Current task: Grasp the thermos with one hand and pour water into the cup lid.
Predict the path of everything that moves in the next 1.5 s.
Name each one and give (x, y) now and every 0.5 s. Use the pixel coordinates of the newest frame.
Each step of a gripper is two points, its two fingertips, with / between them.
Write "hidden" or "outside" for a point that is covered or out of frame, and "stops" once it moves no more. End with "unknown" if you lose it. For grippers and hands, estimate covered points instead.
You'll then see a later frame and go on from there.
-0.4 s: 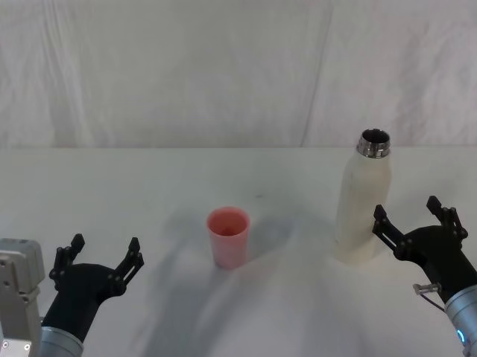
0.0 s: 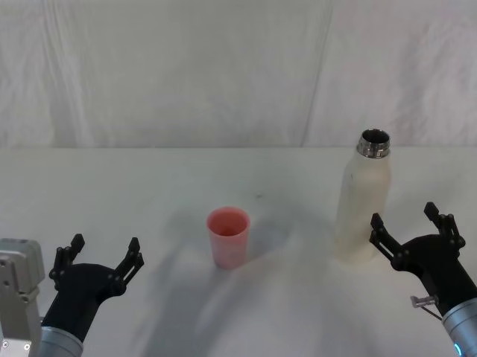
robot's right gripper: (376, 204)/(427, 196) (364, 219)/(413, 208) (347, 229)/(396, 214) (340, 230)/(388, 214)

